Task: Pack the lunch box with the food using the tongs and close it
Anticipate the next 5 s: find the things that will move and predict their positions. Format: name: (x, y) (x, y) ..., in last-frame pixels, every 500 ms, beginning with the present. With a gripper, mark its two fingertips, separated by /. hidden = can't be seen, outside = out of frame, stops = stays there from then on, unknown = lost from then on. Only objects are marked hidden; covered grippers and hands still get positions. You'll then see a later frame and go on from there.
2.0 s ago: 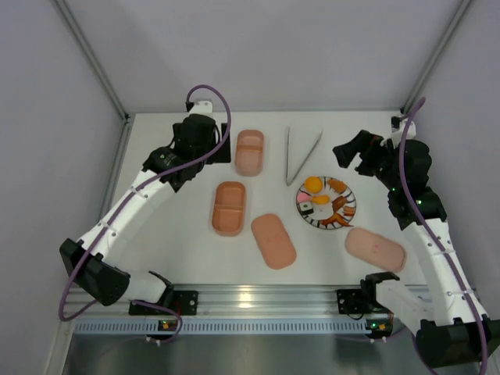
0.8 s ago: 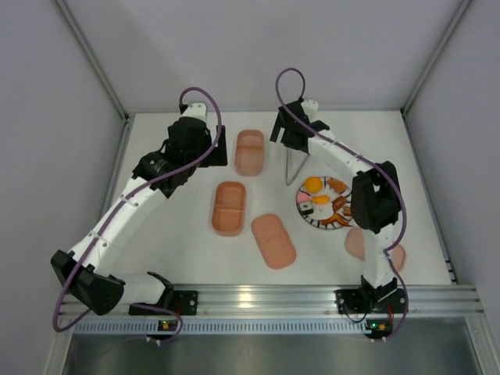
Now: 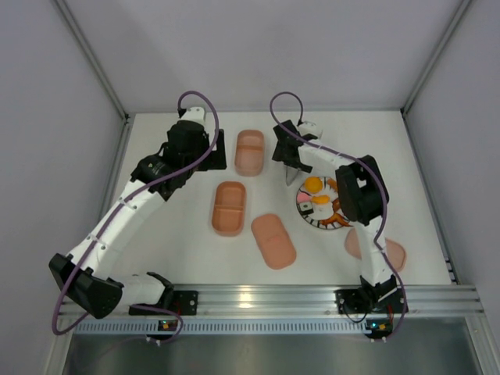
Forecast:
metal tongs: (299, 155) (299, 155) (299, 155) (299, 156) (298, 157) (298, 157) (298, 158) (298, 161) (299, 156) (303, 144) (322, 157)
robot's left gripper: (192, 156)/(222, 155) (192, 156)/(222, 156) (192, 156)/(222, 156) (192, 156)/(222, 156) (193, 158)/(223, 158) (194, 159)/(223, 159) (195, 159)/(224, 159) (194, 161)/(224, 161) (190, 165)/(220, 165) (186, 171)/(216, 171) (182, 182)/(212, 182)
robot's right gripper: (281, 161)/(304, 169) (282, 163)/(304, 170) (284, 158)/(305, 165) (290, 159)/(303, 163) (287, 160)/(304, 164) (284, 161)/(304, 165) (286, 164)/(305, 167) (290, 166)/(301, 167) (293, 158)/(304, 159) (294, 152)/(306, 153) (320, 160)/(333, 161)

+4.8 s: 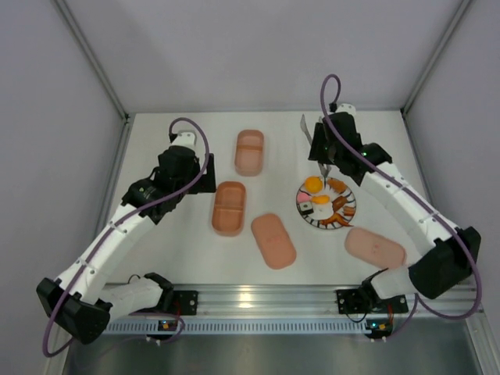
metal tongs: (317, 148) (331, 178) (334, 198) (328, 203) (328, 203) (330, 204) (329, 200) (325, 186) (314, 177) (305, 170) (298, 162)
round orange food piece: (313, 184) (313, 184) (313, 184) (313, 184) (313, 184) (313, 184) (310, 181) (302, 168) (287, 161) (278, 155) (270, 149)
robot's right gripper: (312, 151)/(324, 153) (337, 180)/(351, 182) (330, 206)/(343, 207) (324, 207)/(336, 208) (326, 206)/(337, 207) (326, 209)/(334, 210) (327, 207)/(332, 208) (326, 193)/(331, 194) (310, 180)/(314, 181) (307, 180)/(311, 181) (299, 173)/(303, 174)

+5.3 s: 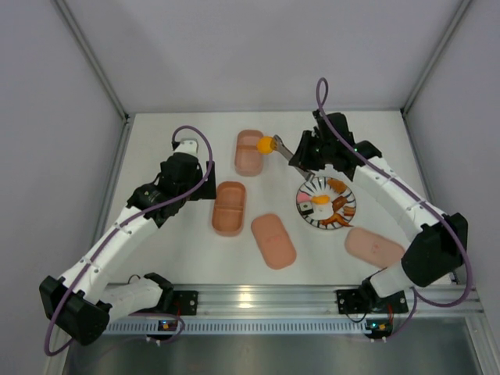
metal tongs: (293, 157) (281, 148) (273, 142) (269, 144) (266, 143) (267, 144) (270, 144) (293, 159) (316, 177) (330, 198) (340, 203)
round orange food piece: (266, 145) (255, 136) (249, 131) (246, 134) (245, 134) (247, 137) stops
robot's right gripper: (290, 163)/(295, 164) (273, 152)/(277, 153) (269, 147)/(273, 148) (265, 148)/(269, 149) (263, 149)/(267, 150) (262, 149)/(269, 151) (263, 147)/(271, 149) (274, 142)/(283, 144) (310, 181)/(320, 182) (324, 208)/(335, 209) (337, 208)/(351, 210)

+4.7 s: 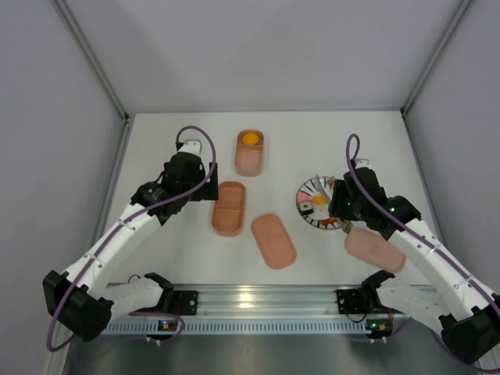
metal tongs: (334, 203) (342, 204) (336, 210) (331, 216) (332, 213) (333, 210) (335, 210) (336, 209) (338, 209) (339, 209) (331, 212)
oblong yellow-orange food piece: (320, 199) (320, 199) (320, 199) (320, 199) (319, 198) (319, 198) (318, 198) (317, 198) (323, 193) (328, 189) (327, 189)
robot's right gripper: (330, 208)/(343, 209) (337, 208)/(350, 210) (330, 213)/(344, 214) (329, 221)/(342, 222) (329, 217)/(342, 218) (329, 216)/(341, 217) (331, 216)/(340, 216) (333, 216)/(340, 216) (336, 217)/(341, 217) (335, 213)/(345, 213) (328, 215)/(339, 215)

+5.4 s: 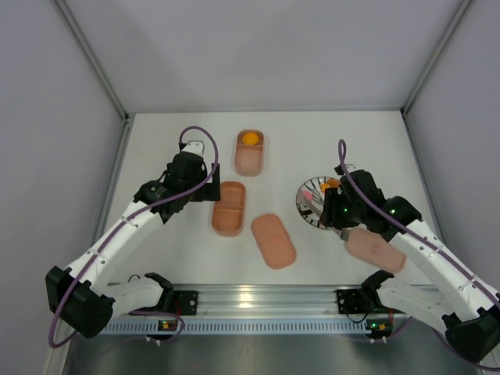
metal tongs: (324, 214) (323, 216) (322, 218) (321, 222) (320, 223) (321, 223) (307, 203) (291, 183) (268, 166) (255, 160) (255, 160)
black and white sushi roll: (306, 207) (306, 207) (306, 207) (306, 207) (307, 207) (308, 207) (294, 188) (279, 168) (258, 152) (245, 149) (245, 153)
robot's right gripper: (321, 219)/(333, 218) (320, 221)/(333, 220) (319, 222)/(332, 221) (320, 226)/(333, 224) (319, 228)/(331, 226) (322, 227)/(330, 226) (325, 223)/(333, 222) (311, 203)/(319, 202) (261, 166)/(269, 165) (253, 167)/(261, 166) (252, 169)/(262, 168)

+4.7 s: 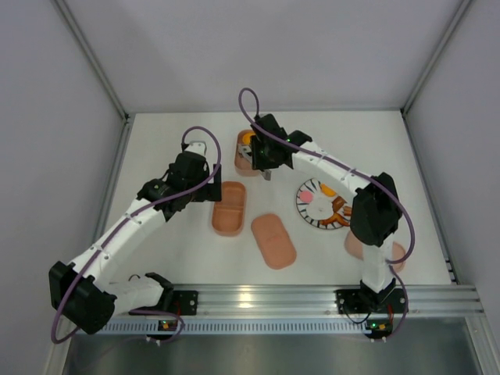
metal tongs: (255, 161) (256, 160) (265, 163) (310, 188) (319, 209) (317, 215) (315, 216) (316, 216) (321, 211) (321, 210) (322, 205)
robot's right gripper: (254, 167)/(261, 166) (251, 167)/(261, 166) (259, 163)/(270, 162) (306, 193)/(319, 193) (317, 215)/(330, 215) (315, 221)/(328, 220) (313, 221)/(325, 220) (315, 221)/(324, 220) (319, 215)/(331, 215) (319, 217)/(328, 216) (321, 207)/(330, 207)

